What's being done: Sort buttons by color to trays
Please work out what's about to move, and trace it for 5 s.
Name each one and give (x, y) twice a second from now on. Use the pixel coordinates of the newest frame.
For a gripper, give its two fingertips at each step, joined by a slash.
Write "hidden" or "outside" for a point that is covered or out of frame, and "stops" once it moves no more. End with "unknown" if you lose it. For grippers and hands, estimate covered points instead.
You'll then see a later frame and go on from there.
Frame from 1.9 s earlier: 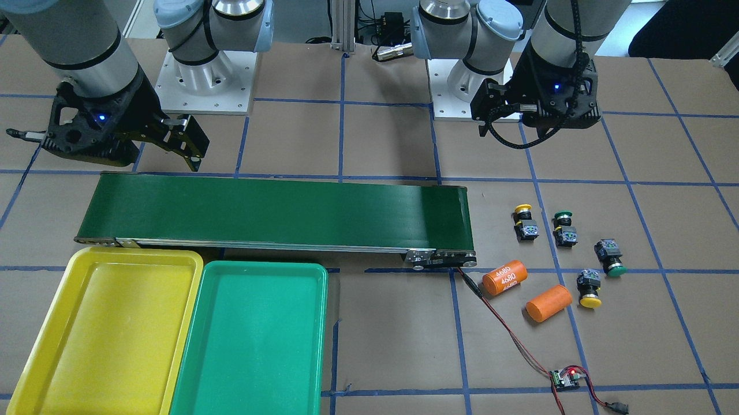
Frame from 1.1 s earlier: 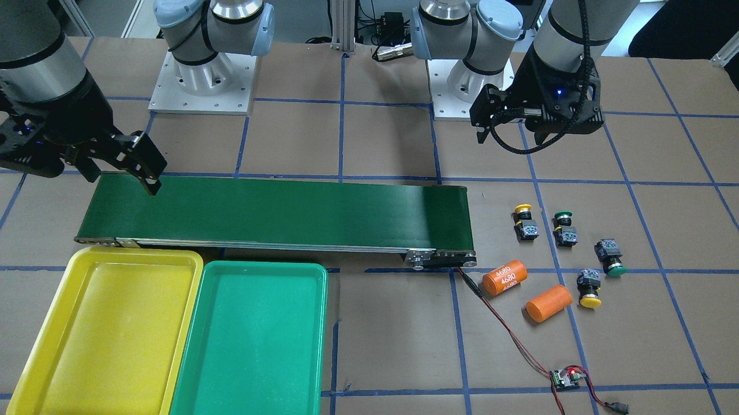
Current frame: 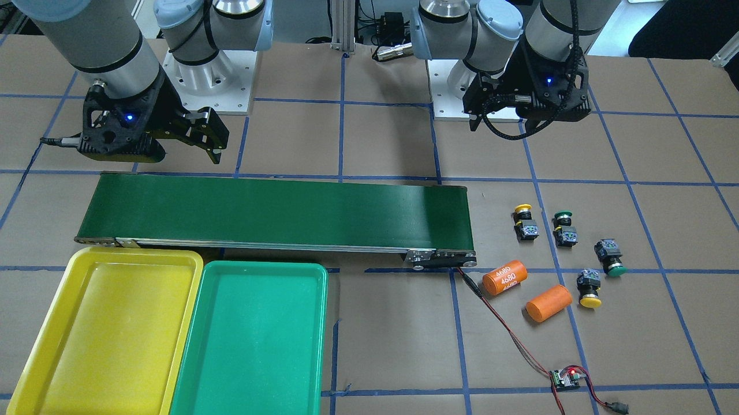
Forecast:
robot's left gripper: (525, 134)/(475, 131) (543, 154)/(493, 154) (591, 197)/(547, 205) (595, 261)/(556, 276) (585, 291)/(549, 307) (580, 298)/(545, 314) (574, 300)/(539, 315) (571, 299)/(537, 314) (569, 297)/(534, 312) stops
robot's right gripper: (217, 161)/(161, 159) (217, 170)/(161, 169) (222, 172)/(167, 171) (230, 174)/(176, 174) (230, 175)/(177, 175) (230, 176)/(176, 176) (231, 180)/(178, 180) stops

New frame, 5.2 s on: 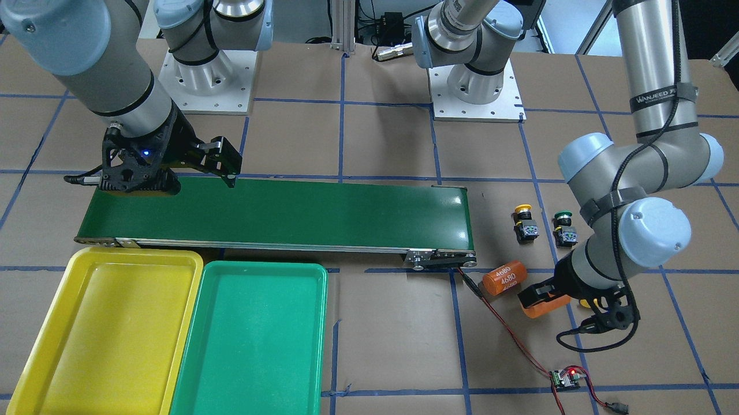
plain orange cylinder: (545, 301) (493, 254) (456, 221) (448, 215) (443, 216) (438, 217) (432, 218) (422, 218) (413, 218) (403, 218) (394, 217)
robot's left gripper: (561, 293)/(526, 305) (500, 255)/(459, 259) (475, 216)/(436, 217) (471, 213)/(433, 213) (471, 213)/(431, 212) (482, 212)/(438, 210) (535, 228)/(490, 234) (551, 258)/(512, 272) (538, 274)/(502, 288) (532, 276)/(497, 289) (528, 276)/(492, 289)

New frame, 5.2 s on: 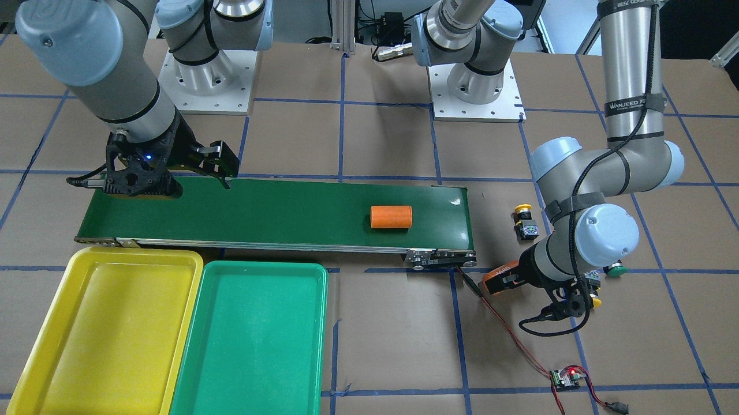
plain orange cylinder: (391, 217) (382, 216) (372, 214) (363, 210) (354, 211) (344, 211) (335, 210) (325, 210) (315, 209) (306, 209) (296, 208)
orange cylinder marked 4680: (505, 277) (505, 277) (506, 277) (510, 277) (506, 264) (486, 249) (464, 233) (442, 218) (435, 217) (428, 216) (418, 216)
robot's left gripper: (528, 276)/(492, 289) (526, 275)/(490, 288) (524, 274)/(489, 287) (528, 275)/(495, 286) (532, 266)/(495, 274) (484, 235)/(443, 235) (465, 225)/(425, 220) (464, 227)/(425, 221) (465, 220)/(423, 213) (504, 209)/(455, 204) (600, 230)/(551, 227)

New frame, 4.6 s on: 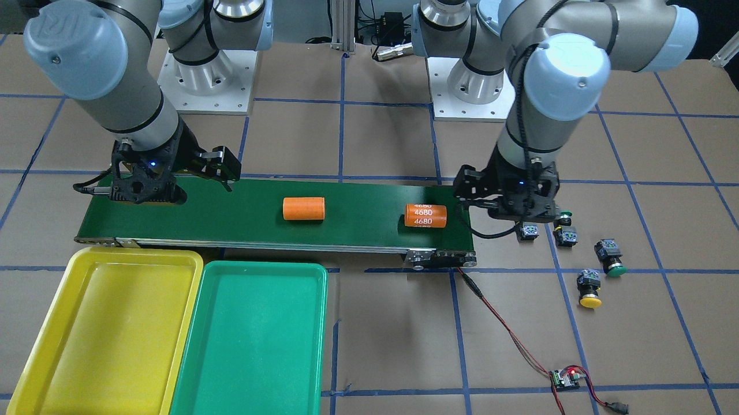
plain orange cylinder: (304, 209) (294, 208) (284, 208) (274, 207) (265, 207) (256, 206) (246, 206) (236, 206) (227, 205) (217, 205) (207, 205)
orange cylinder marked 4680: (426, 216) (416, 216) (406, 216) (397, 215) (387, 215) (378, 215) (368, 214) (359, 214) (349, 213) (339, 213) (329, 213)
yellow push button: (589, 288) (589, 288) (589, 288) (591, 288) (593, 287) (595, 286) (555, 265) (498, 235) (450, 212) (443, 214) (435, 217)
robot's left gripper: (519, 211)/(469, 207) (614, 236)/(565, 233) (635, 271)/(590, 263) (616, 289)/(576, 278) (605, 293)/(575, 284) (601, 291)/(582, 286) (571, 270)/(551, 267) (495, 224)/(476, 223) (455, 211)/(437, 210) (450, 215)/(432, 213) (457, 213)/(427, 211)

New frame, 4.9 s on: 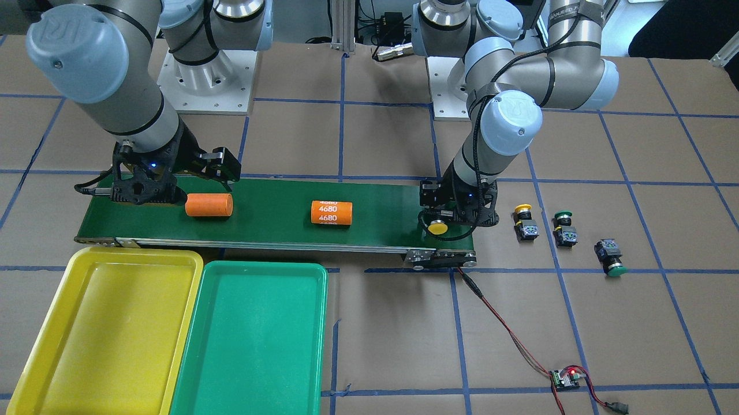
plain orange cylinder: (209, 205) (199, 204) (189, 204) (178, 203) (168, 203) (157, 203) (146, 202) (135, 202) (124, 201) (114, 201) (103, 200)
orange cylinder marked 4680: (331, 213) (321, 212) (311, 212) (301, 211) (291, 211) (281, 210) (270, 209) (260, 209) (249, 208) (239, 208) (228, 207)
yellow push button: (438, 217) (427, 216) (417, 215) (407, 215) (397, 214) (387, 213) (377, 213) (367, 213) (356, 213) (346, 212) (335, 212)
yellow push button: (525, 222) (525, 222) (525, 222) (525, 222) (525, 222) (525, 222) (531, 224) (537, 226) (517, 225) (467, 220) (453, 218)
robot's left gripper: (453, 214)/(429, 212) (473, 211)/(432, 209) (536, 214)/(495, 211) (551, 216)/(512, 216) (547, 219)/(510, 221) (539, 222)/(505, 227) (530, 228)/(515, 230) (548, 235)/(531, 237) (520, 231)/(501, 232) (476, 227)/(457, 227) (462, 227)/(444, 226)
robot's right gripper: (230, 187)/(178, 186) (230, 187)/(178, 186) (230, 187)/(178, 186) (231, 187)/(179, 186) (231, 186)/(180, 185) (231, 186)/(180, 185) (229, 186)/(178, 185) (229, 189)/(178, 187) (225, 187)/(173, 185) (213, 187)/(161, 184) (211, 183)/(159, 181)

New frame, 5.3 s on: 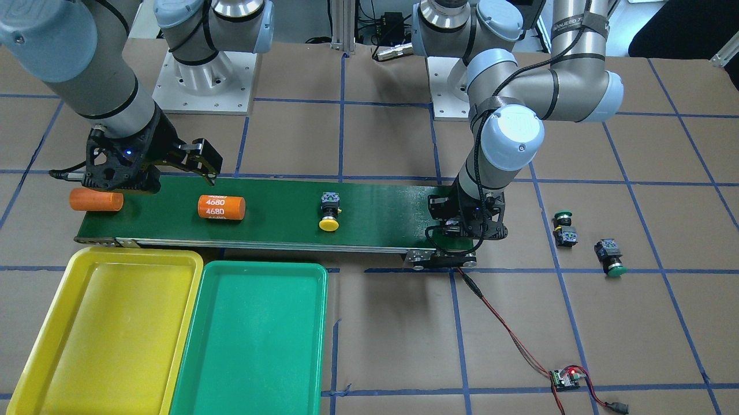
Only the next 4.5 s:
plain orange cylinder: (96, 199) (74, 208) (57, 215) (47, 216) (36, 217) stops
orange cylinder marked 4680: (222, 207) (211, 207) (200, 206) (190, 206) (180, 205) (169, 205) (159, 205) (148, 205) (138, 204) (127, 204)
yellow push button: (329, 212) (319, 211) (308, 211) (298, 210) (288, 210) (278, 210) (269, 210) (259, 209) (248, 209) (239, 208)
yellow push button: (449, 218) (441, 219) (432, 220) (423, 220) (413, 219) (403, 219) (393, 219) (383, 219) (373, 218) (363, 218)
green push button: (565, 228) (565, 228) (565, 228) (565, 228) (565, 228) (565, 228) (562, 228) (546, 224) (530, 220) (488, 216)
robot's left gripper: (461, 224)/(443, 224) (479, 222)/(437, 221) (540, 227)/(497, 231) (592, 228)/(552, 230) (594, 235)/(555, 234) (589, 242)/(551, 238) (576, 245)/(554, 242) (584, 247)/(567, 245) (564, 242)/(545, 242) (494, 237)/(476, 237)
robot's right gripper: (213, 182)/(162, 179) (219, 179)/(171, 176) (204, 180)/(158, 176) (205, 181)/(159, 177) (215, 187)/(171, 185) (221, 198)/(177, 196) (230, 207)/(186, 207) stops

